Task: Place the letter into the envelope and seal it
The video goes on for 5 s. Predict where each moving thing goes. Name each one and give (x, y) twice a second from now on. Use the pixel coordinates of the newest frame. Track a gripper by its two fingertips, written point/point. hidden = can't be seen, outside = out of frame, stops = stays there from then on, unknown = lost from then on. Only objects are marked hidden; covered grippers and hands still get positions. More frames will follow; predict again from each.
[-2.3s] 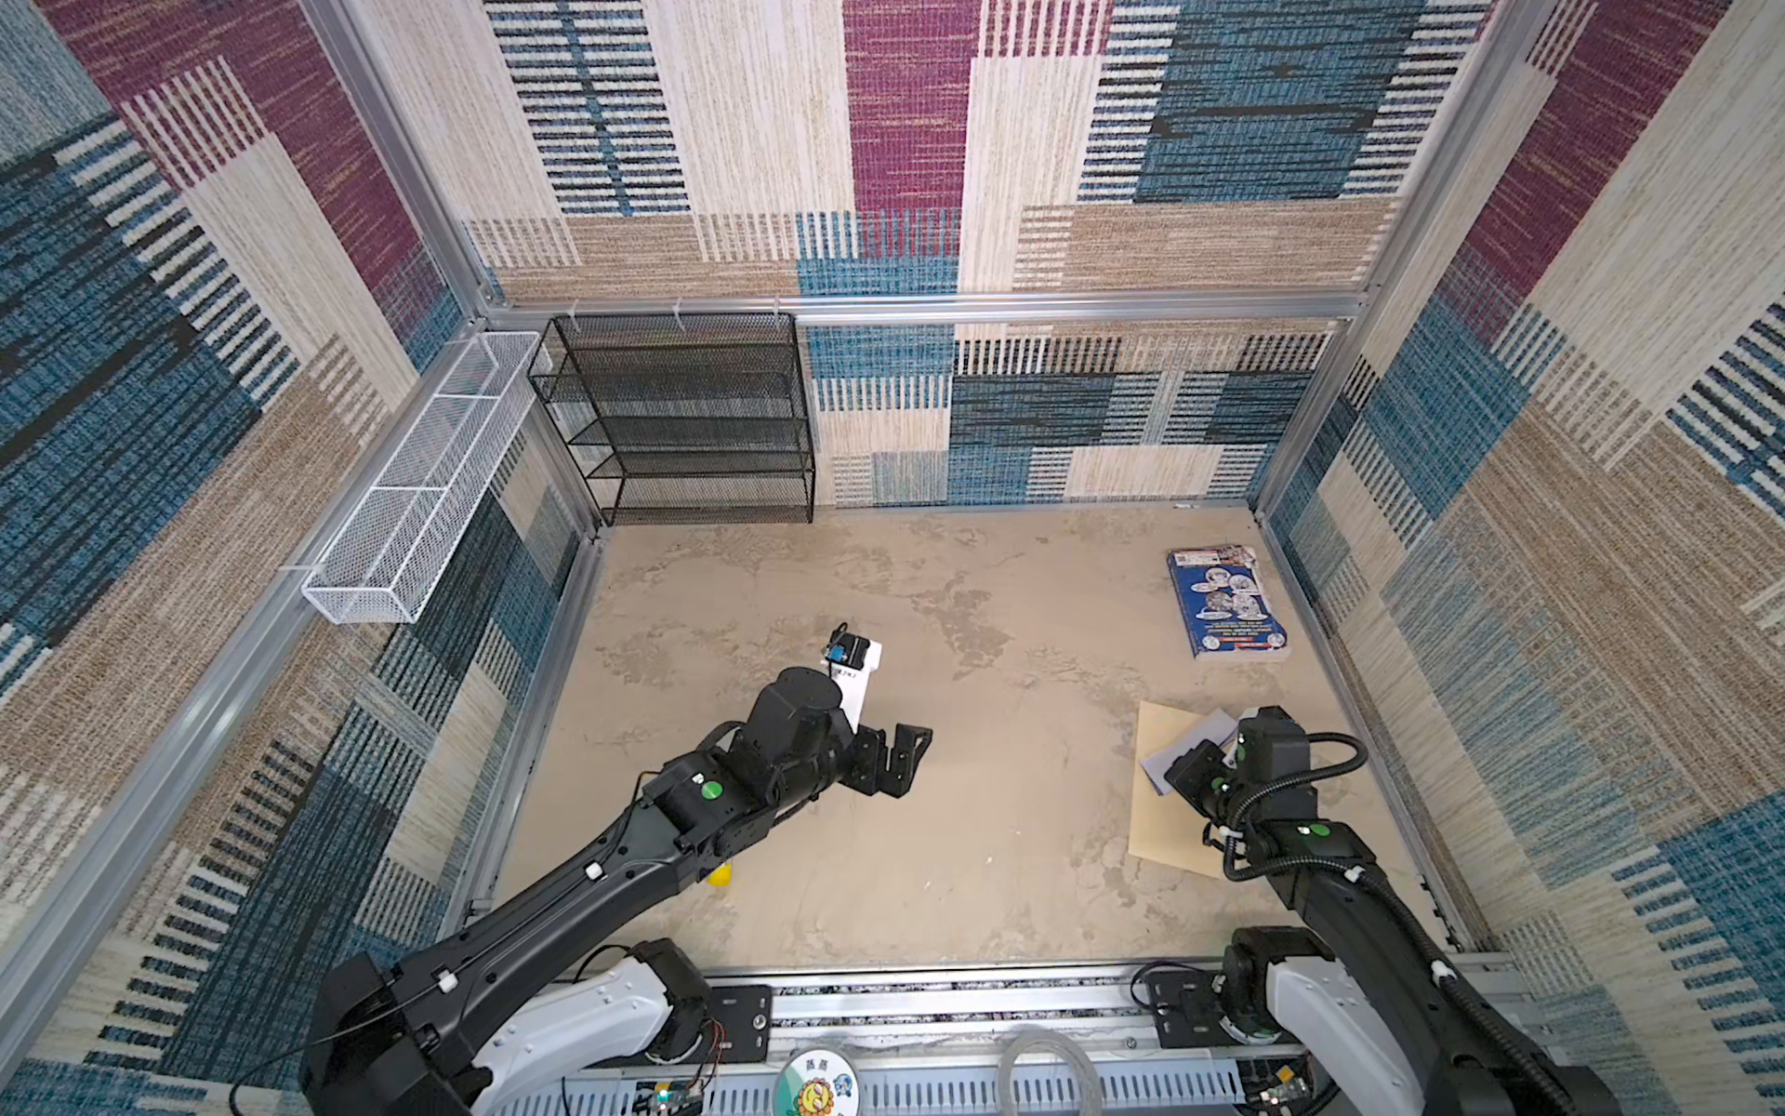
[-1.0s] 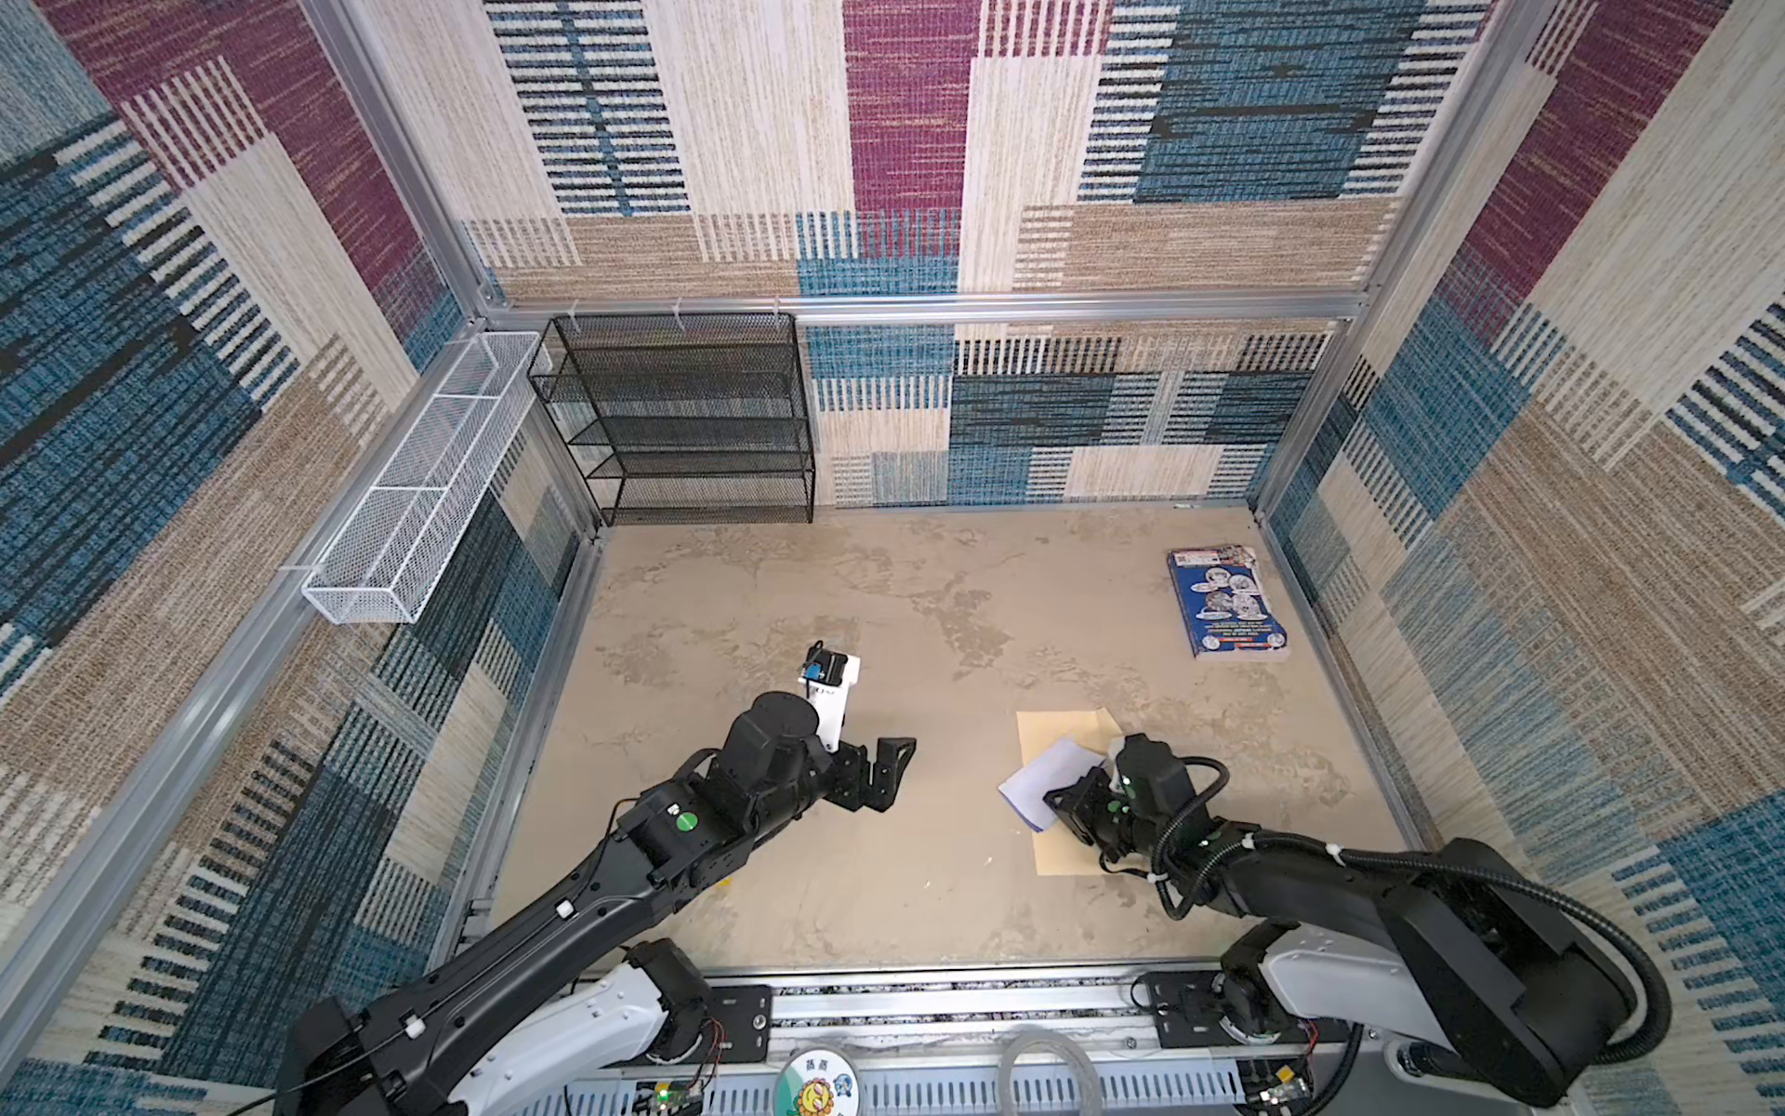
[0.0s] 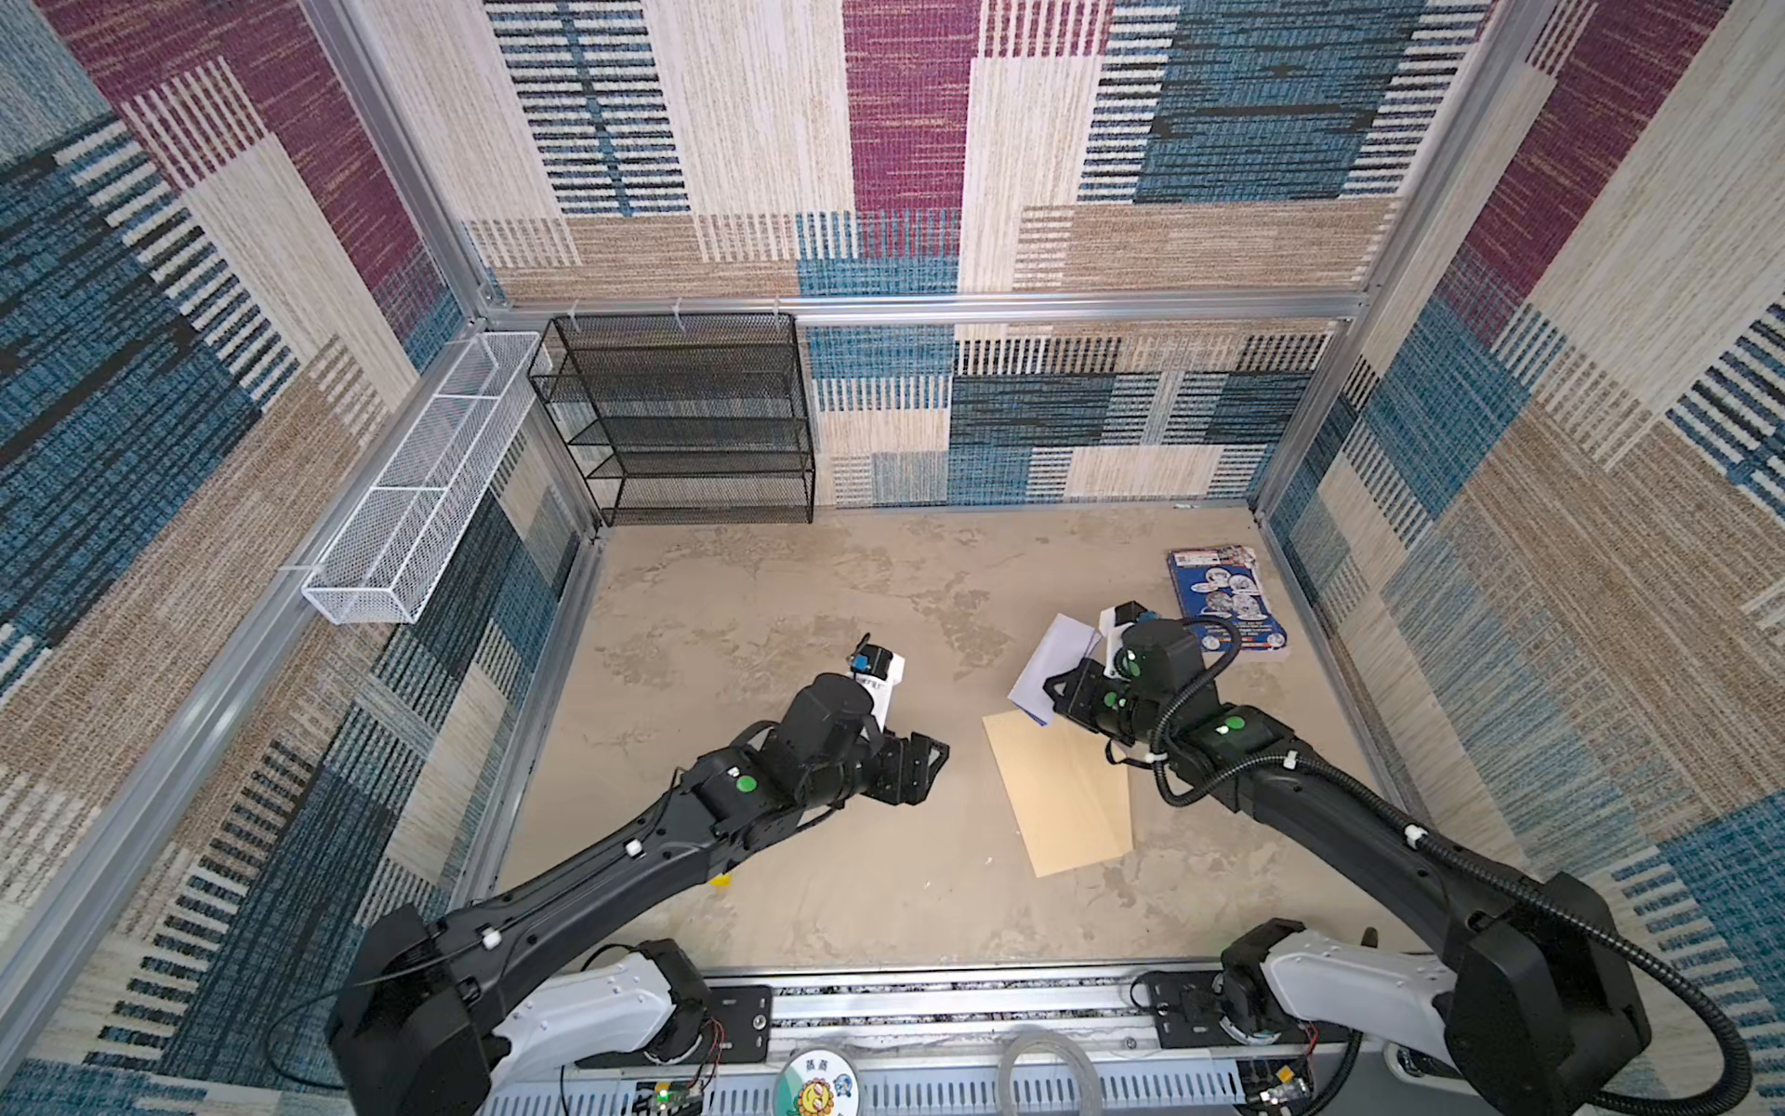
tan envelope: (1063, 787) (1063, 787) (1063, 787) (1060, 785) (1038, 769) stops
white folded letter: (1057, 670) (1093, 709) (1102, 723) (1104, 746) (1082, 768) (1065, 773) (1064, 770) (1062, 767) (1059, 764) (1054, 765) (1035, 767)
robot's left gripper: (896, 739)/(948, 753) (1003, 787)/(1007, 788) (1034, 811)/(1036, 812) (1024, 795)/(1025, 795) (998, 753)/(999, 753) stops
robot's right gripper: (1048, 684)/(1048, 685) (1093, 724)/(1094, 725) (1112, 743)/(1113, 744) (1111, 760)/(1113, 760) (1086, 779)/(1087, 779) (1066, 790)/(1067, 790) (1050, 770)/(1067, 775) (1070, 746)/(1094, 754) (1078, 756)/(1082, 757) (1069, 758)/(1071, 759) (1041, 757)/(1042, 757)

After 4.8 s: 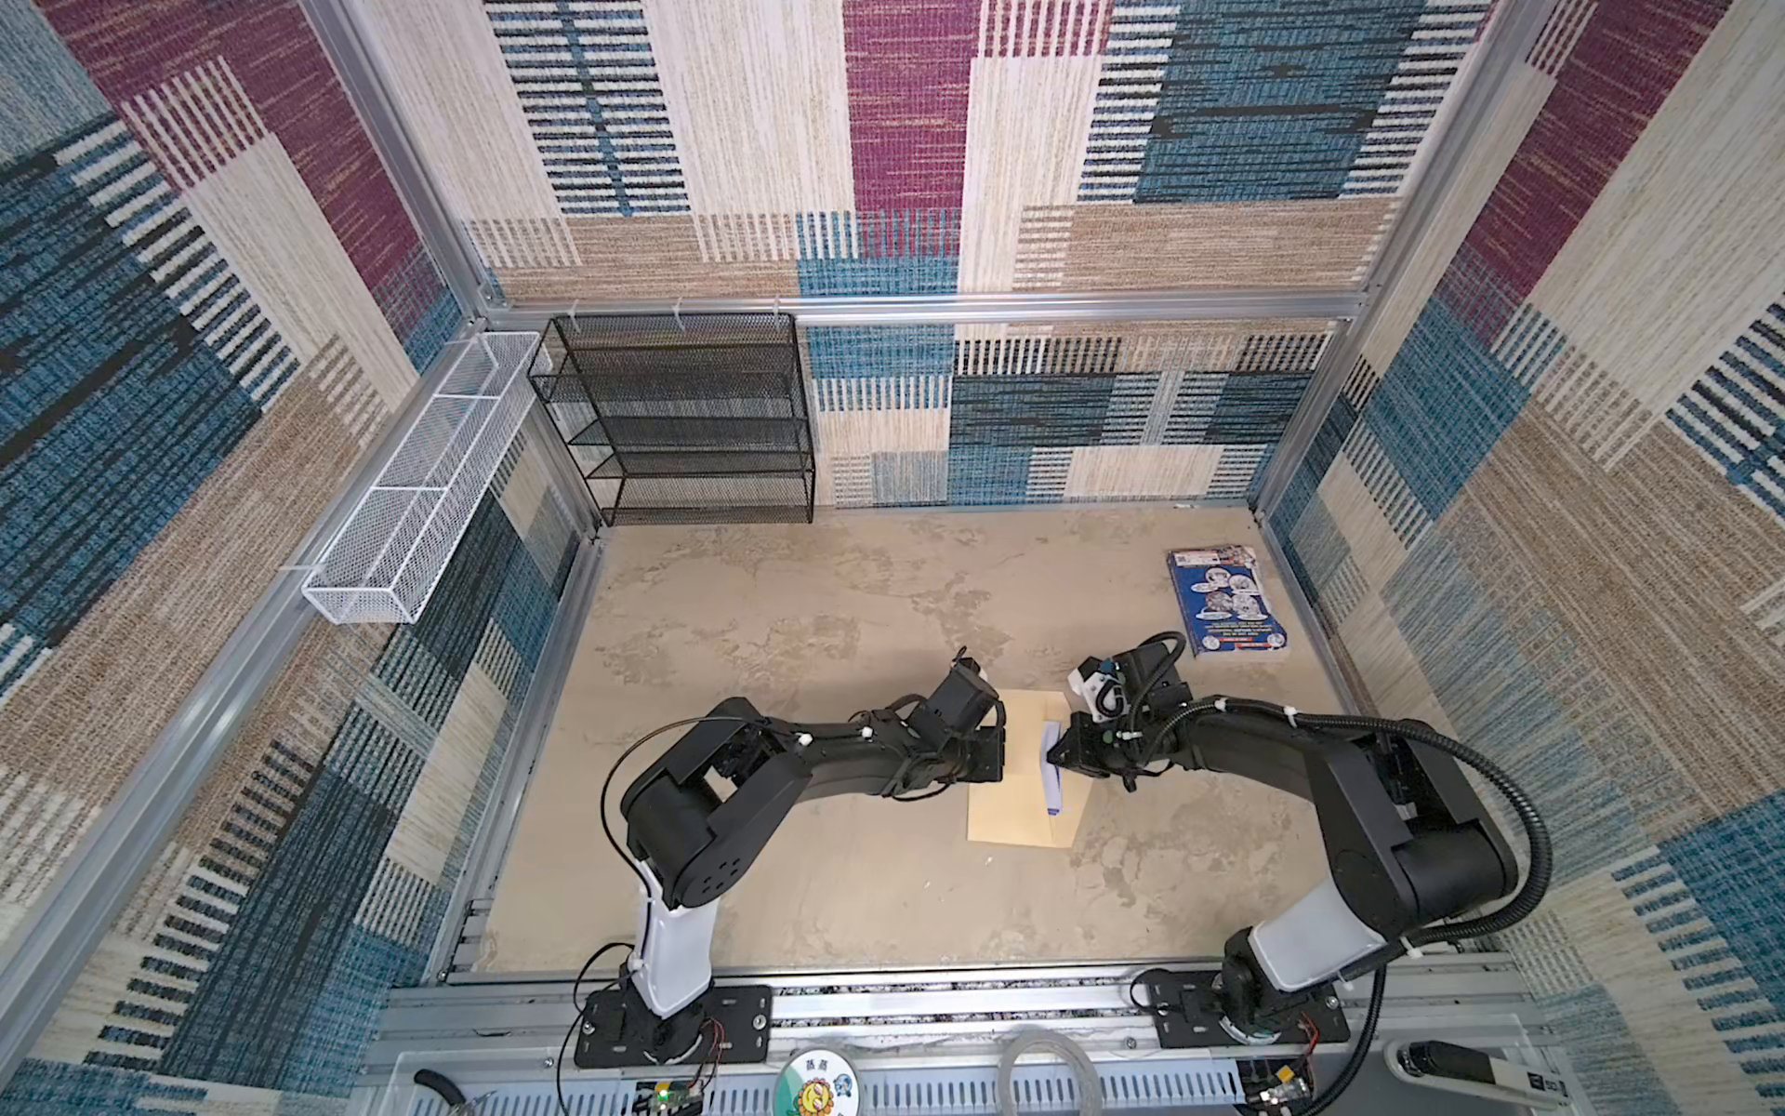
robot's left gripper: (994, 761)/(996, 761) (987, 762)/(989, 762) (988, 763)/(989, 763) (991, 763)/(992, 763) (988, 767)/(989, 767) (986, 768)/(988, 768) (963, 766)/(985, 766) (968, 764)/(986, 764) (971, 764)/(984, 764) (962, 765)/(974, 764) (945, 741)/(970, 740)
robot's right gripper: (1048, 758)/(1050, 758) (1053, 747)/(1066, 750) (1065, 757)/(1070, 758) (1051, 766)/(1053, 767) (1045, 763)/(1050, 765) (1050, 754)/(1067, 759) (1047, 765)/(1059, 768) (1044, 775)/(1045, 775) (1043, 770)/(1044, 771) (1053, 749)/(1067, 752) (1066, 724)/(1087, 727)

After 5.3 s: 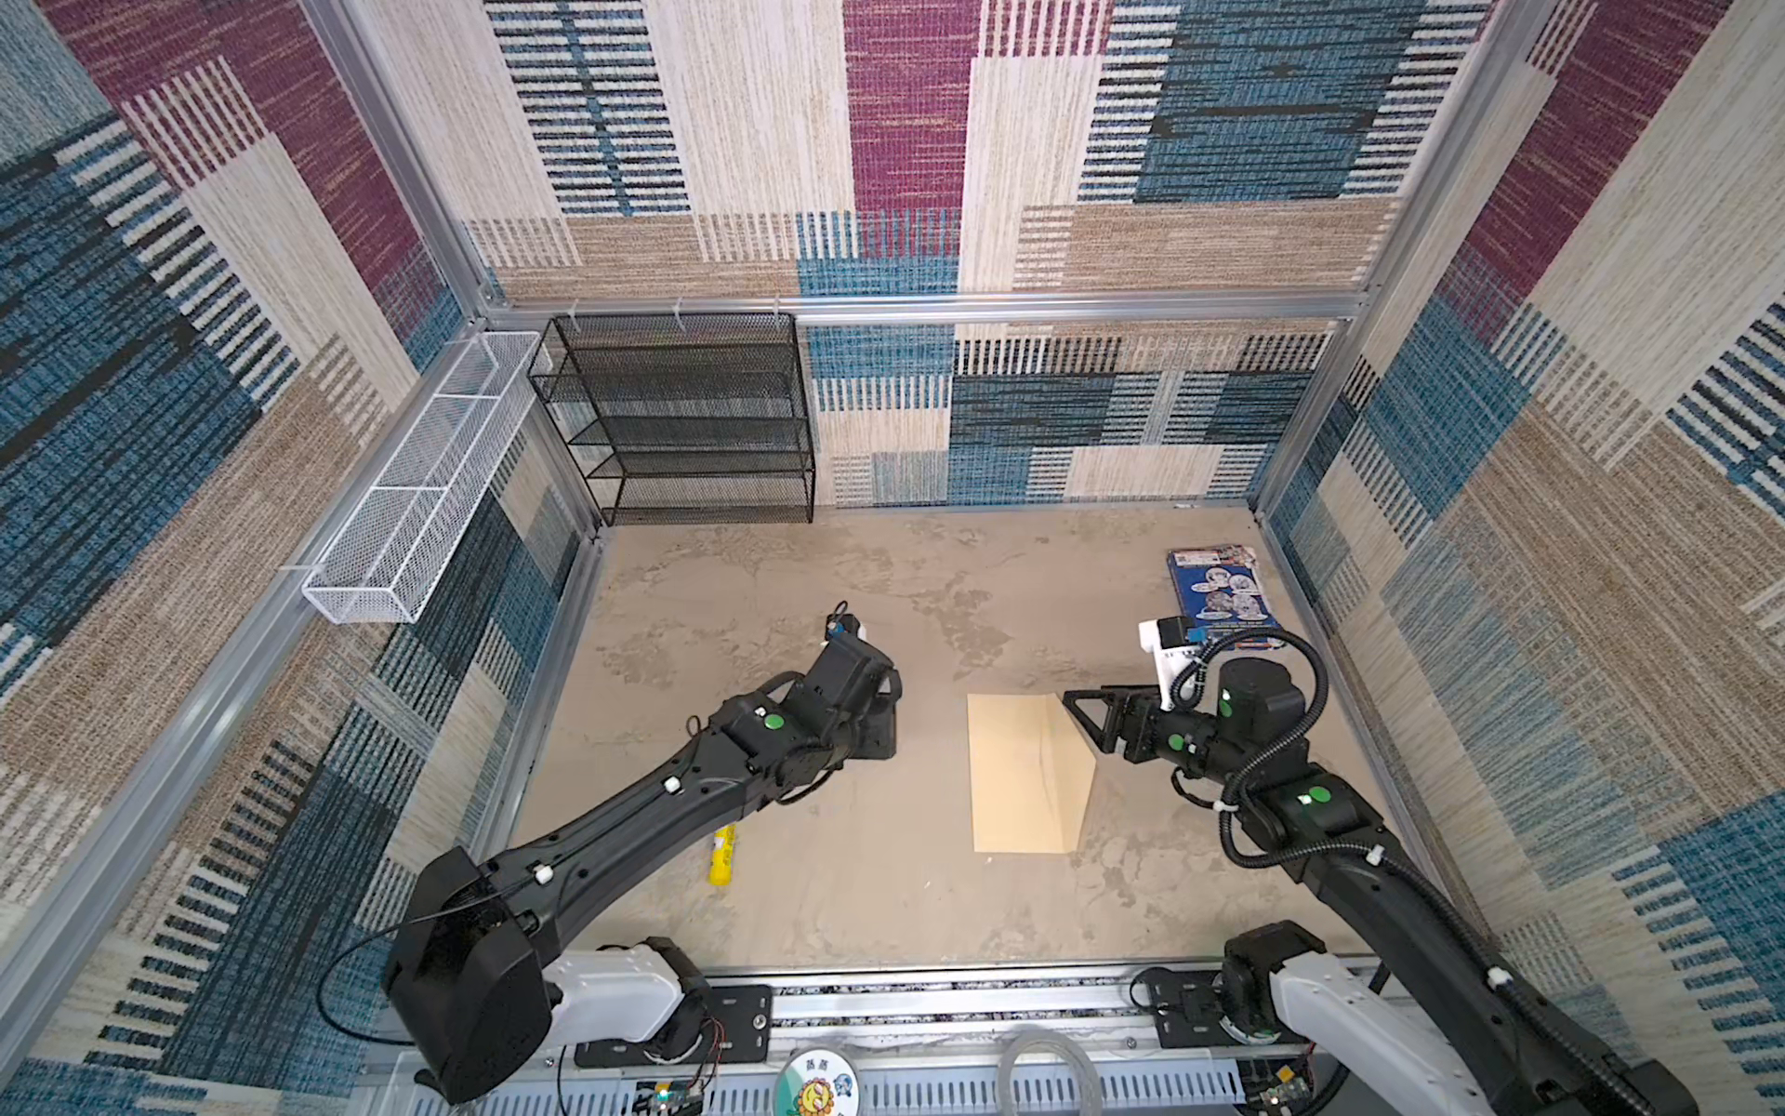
yellow glue stick: (722, 845) (722, 845) (725, 845) (749, 839) (835, 810) (934, 787) (948, 801) (944, 804) (908, 798) (827, 737) (843, 745)
yellow glue cap: (720, 876) (720, 876) (722, 875) (749, 865) (843, 815) (951, 762) (965, 778) (976, 762) (991, 721) (925, 785) (911, 780)
robot's left gripper: (850, 718)/(894, 719) (715, 809)/(766, 806) (707, 848)/(745, 844) (728, 865)/(750, 860) (844, 797)/(863, 800) (935, 802)/(950, 814) (942, 806)/(957, 819) (943, 804)/(957, 817) (913, 818)/(929, 829) (830, 759)/(845, 752) (855, 762)/(866, 751)
robot's right gripper: (1066, 696)/(1100, 692) (1063, 681)/(1090, 667) (1064, 675)/(1091, 660) (1060, 672)/(1086, 661) (1034, 700)/(1057, 704) (988, 741)/(1006, 744) (967, 758)/(981, 760) (965, 757)/(971, 758) (984, 700)/(993, 702) (915, 785)/(931, 779) (903, 780)/(940, 763)

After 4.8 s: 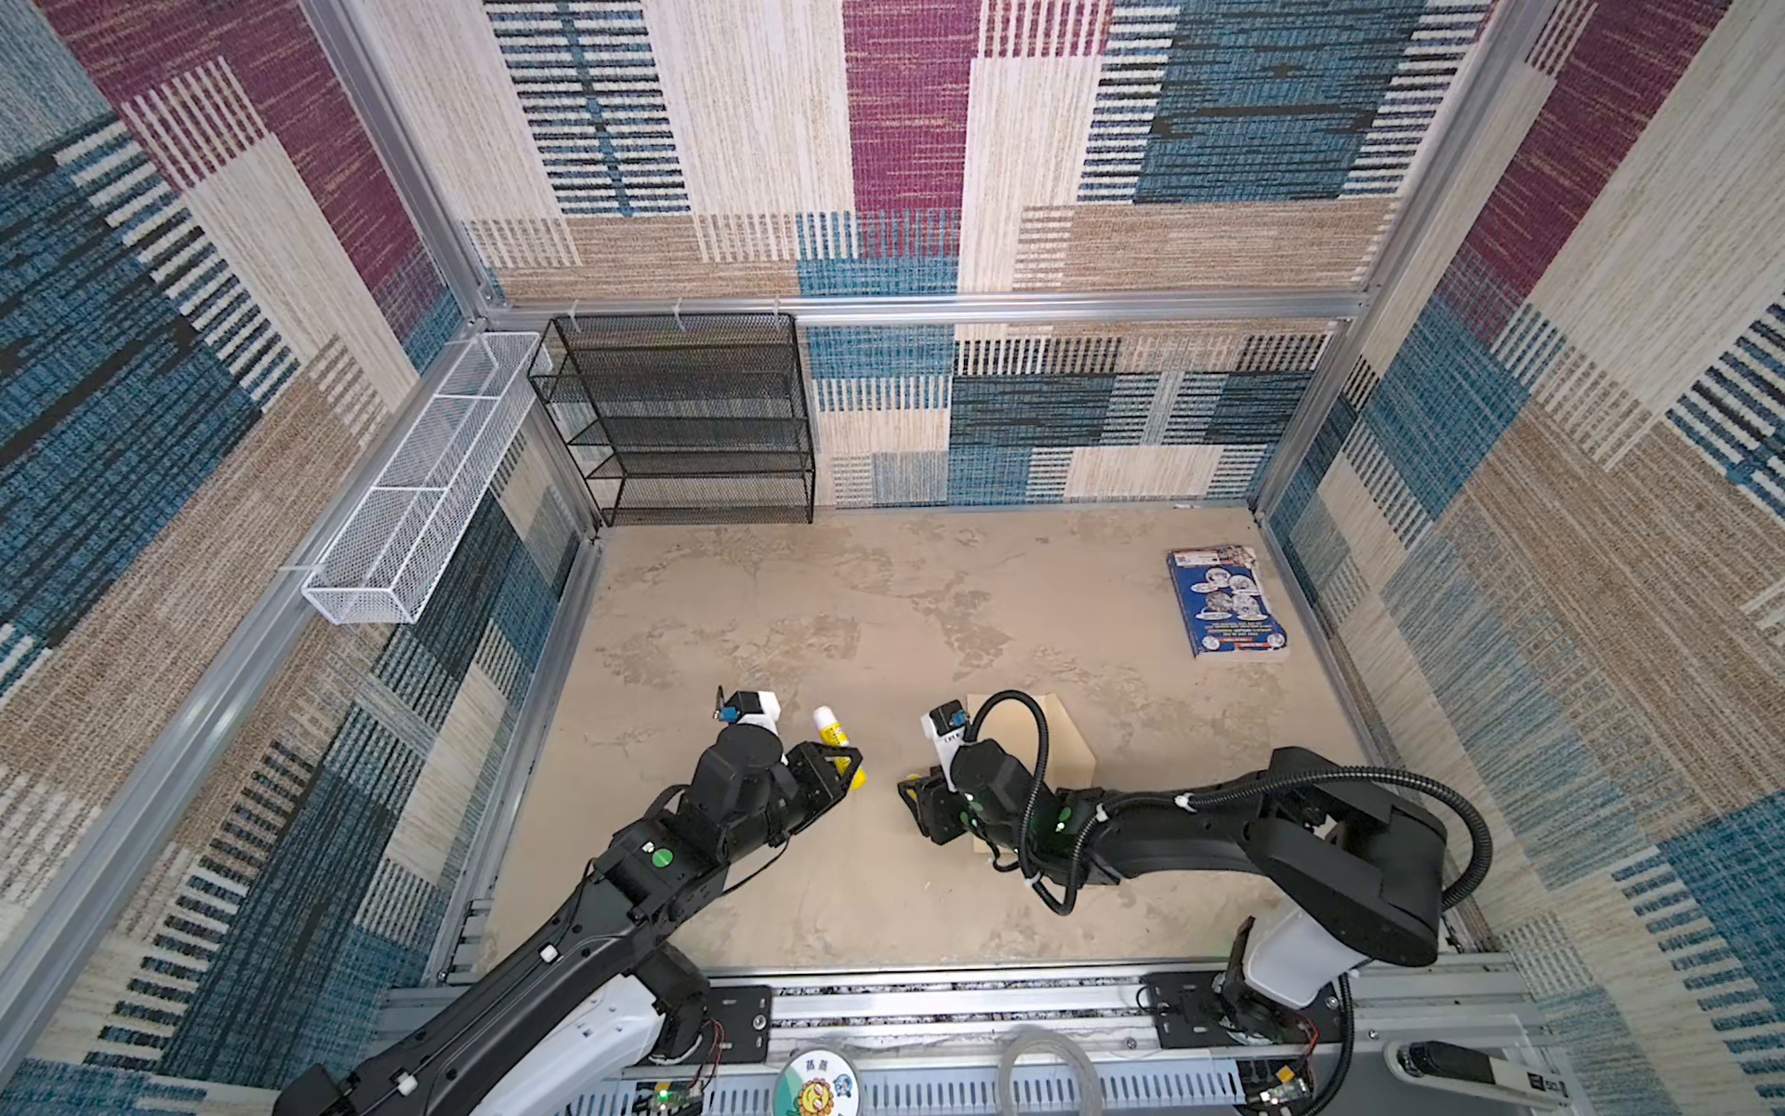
yellow glue stick: (839, 748) (848, 742) (848, 739) (847, 740) (845, 742) (850, 742) (865, 735) (884, 723) stops
robot's left gripper: (846, 765)/(858, 754) (857, 759)/(867, 747) (859, 756)/(869, 744) (858, 756)/(867, 744) (855, 759)/(865, 747) (855, 761)/(864, 749) (886, 743)/(891, 730) (896, 737)/(899, 724) stops
robot's right gripper: (902, 785)/(933, 771) (898, 774)/(932, 756) (896, 790)/(935, 767) (889, 794)/(932, 766) (885, 797)/(928, 768) (876, 790)/(921, 759) (899, 786)/(935, 750) (885, 765)/(918, 736) (886, 745)/(906, 730) (895, 745)/(907, 736) (906, 757)/(918, 749)

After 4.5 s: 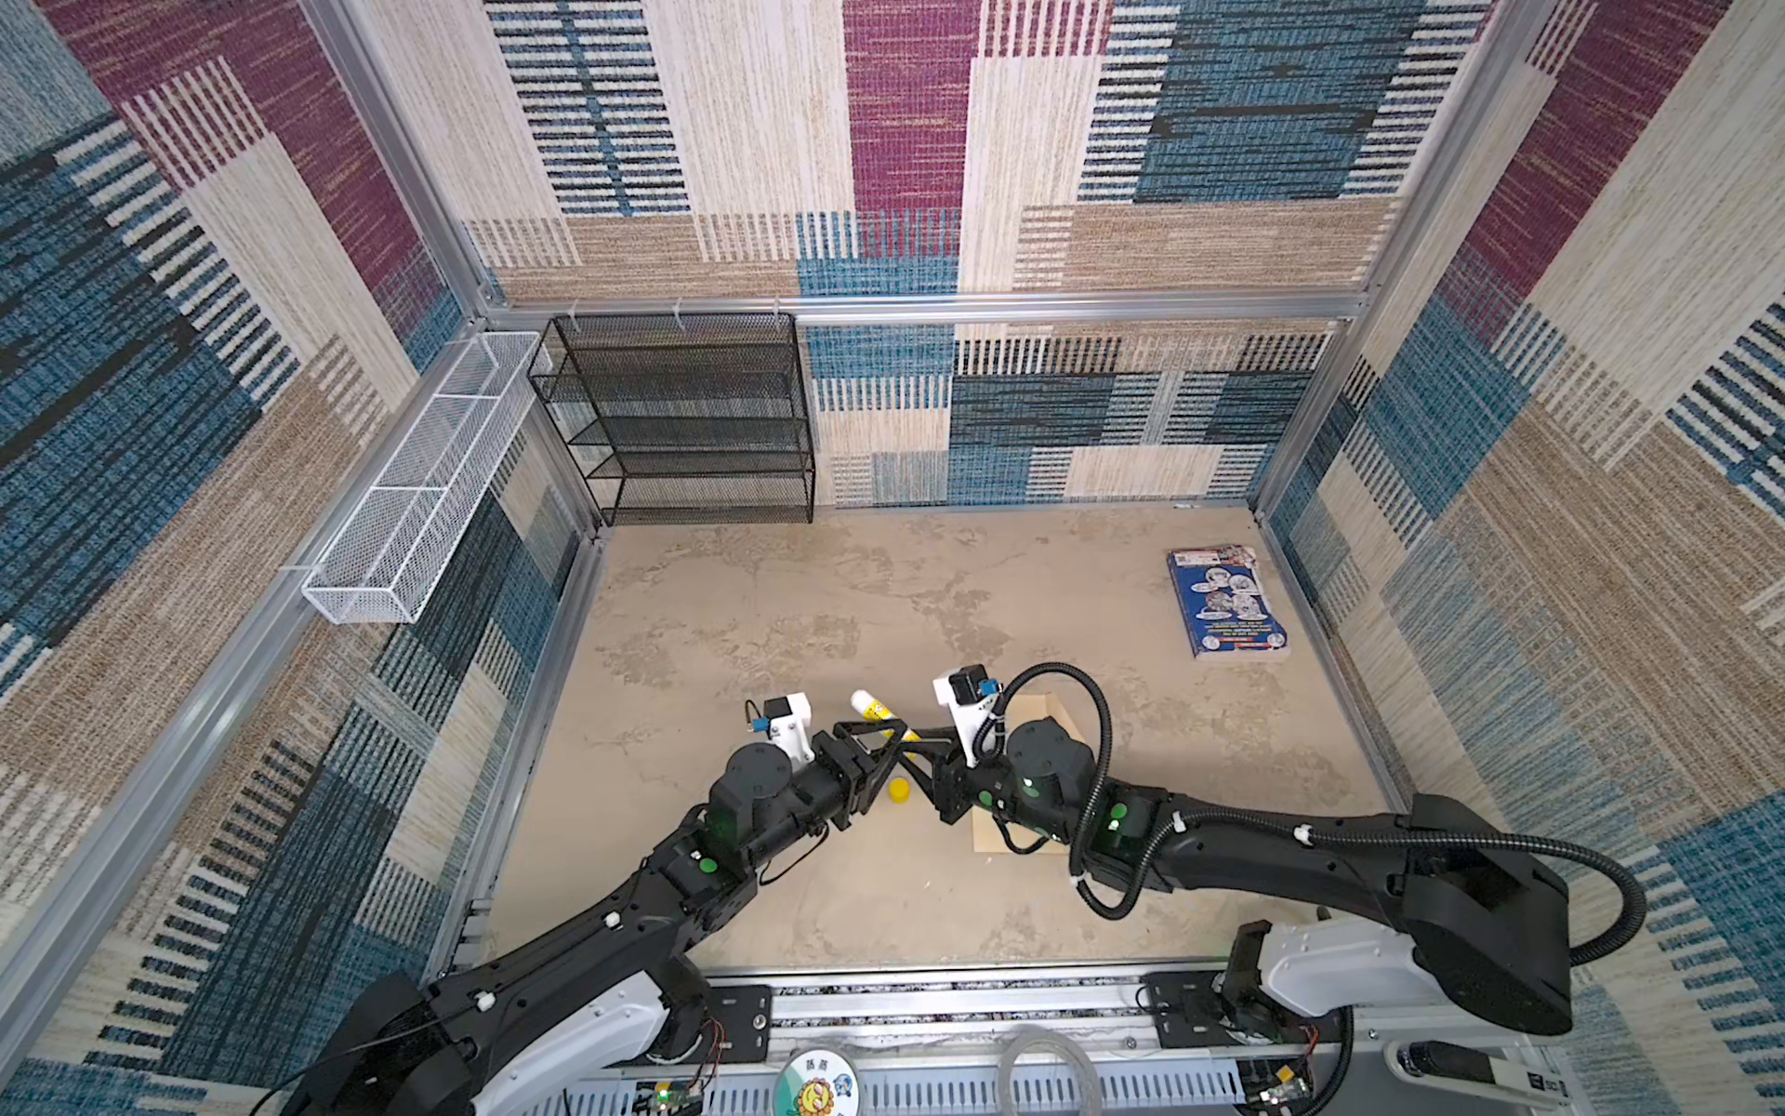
yellow glue stick: (890, 723) (893, 731) (898, 738) (913, 744) (909, 743) (899, 736) (900, 734) (902, 735) (904, 737) (918, 734) (926, 737)
robot's left gripper: (897, 749)/(903, 724) (890, 748)/(898, 716) (901, 729)/(902, 720) (911, 735)/(913, 723) (918, 739)/(919, 728) (898, 725)/(901, 713) (901, 723)/(903, 711) (901, 726)/(904, 714) (903, 727)/(906, 714) (920, 725)/(922, 714) (930, 725)/(931, 714)
robot's right gripper: (895, 745)/(907, 736) (906, 757)/(918, 749) (905, 761)/(916, 753) (922, 763)/(931, 762) (933, 767)/(936, 777) (957, 745)/(980, 741) (924, 767)/(948, 744) (916, 764)/(933, 748) (922, 759)/(930, 753) (937, 750)/(944, 753) (939, 757)/(955, 768)

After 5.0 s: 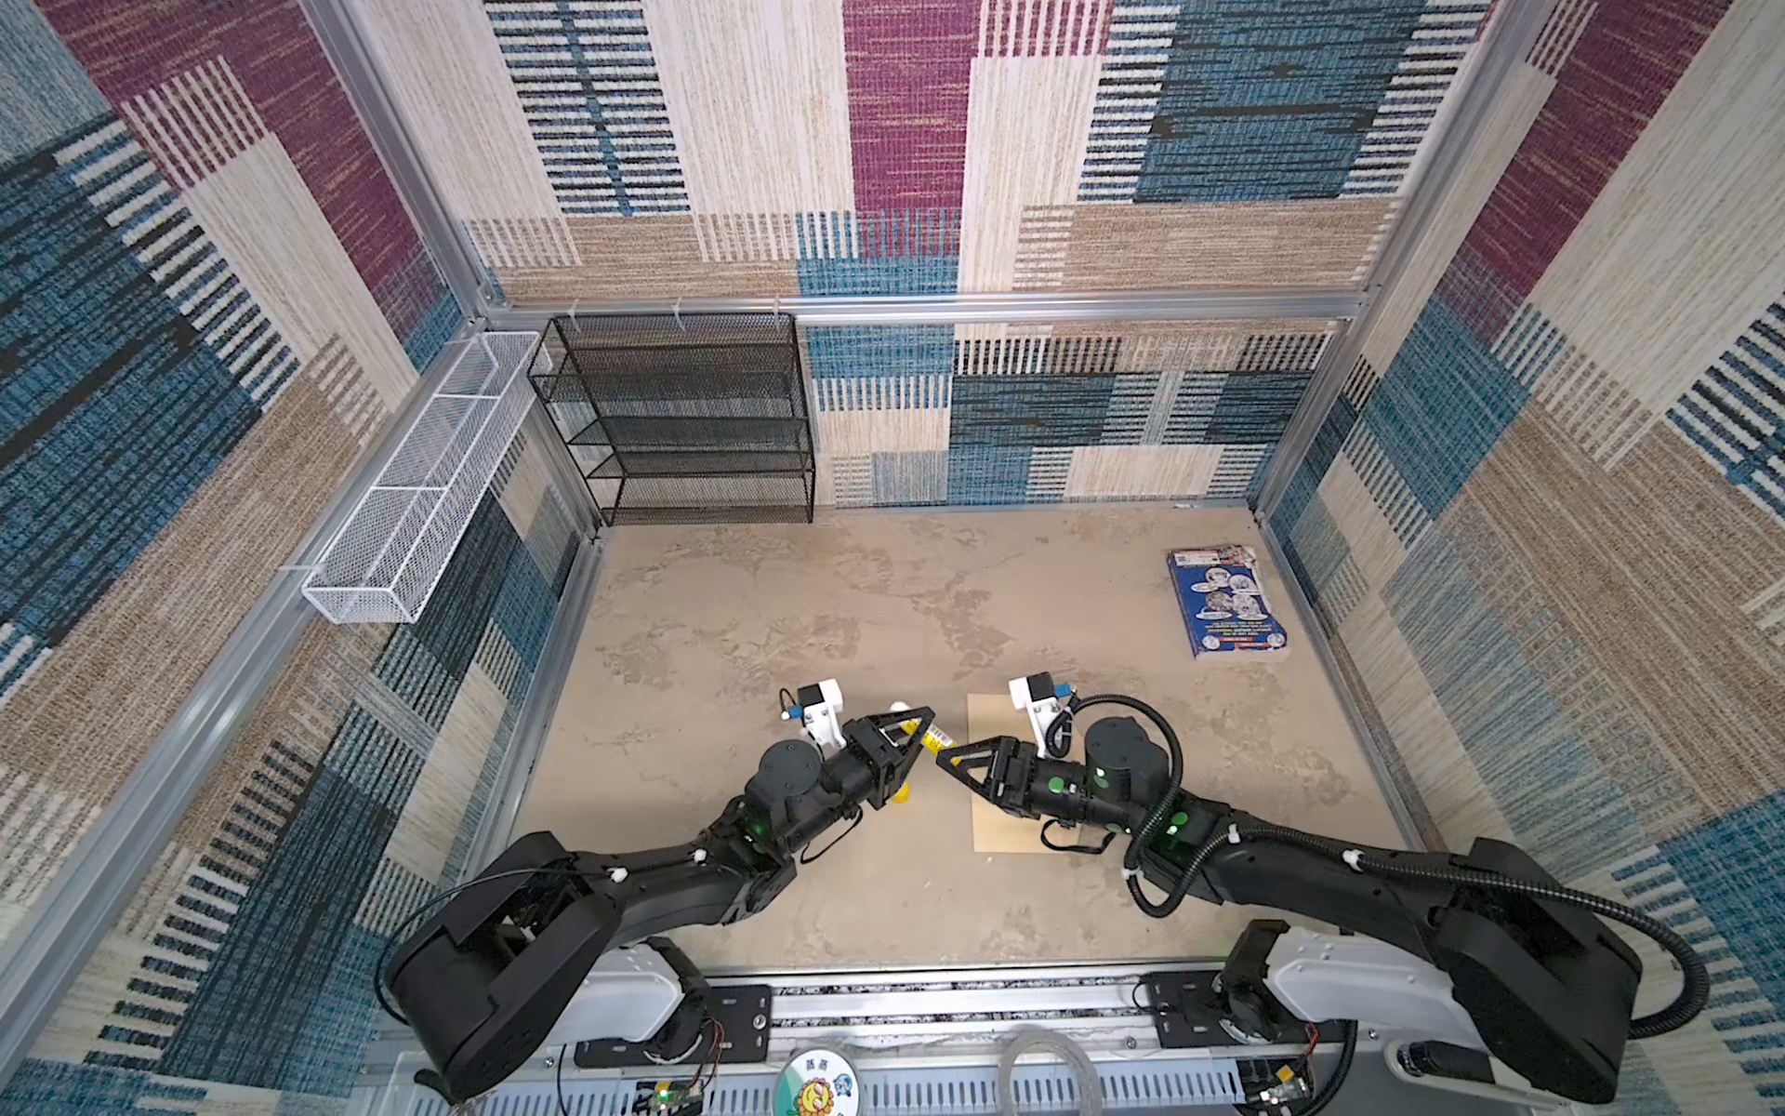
yellow glue stick: (926, 737) (941, 737) (957, 737) (988, 733) (1028, 758) (1047, 775) (1053, 773) hidden hidden hidden (1041, 744)
robot's left gripper: (930, 725)/(931, 714) (942, 729)/(944, 718) (956, 726)/(956, 716) (918, 739)/(929, 711) (894, 740)/(926, 731) (970, 789)/(972, 790) (983, 818)/(984, 818) (997, 827)/(999, 827) (992, 836)/(994, 836) (990, 840)/(992, 840) (995, 774)/(1032, 784)
robot's right gripper: (939, 757)/(955, 768) (937, 756)/(945, 761) (950, 752)/(958, 755) (993, 738)/(1006, 739) (1028, 782)/(1045, 779) (1054, 802)/(1072, 797) (1044, 802)/(1061, 797) (1044, 794)/(1061, 788) (1044, 789)/(1061, 784) (1039, 776)/(1056, 771) (1042, 769)/(1059, 764)

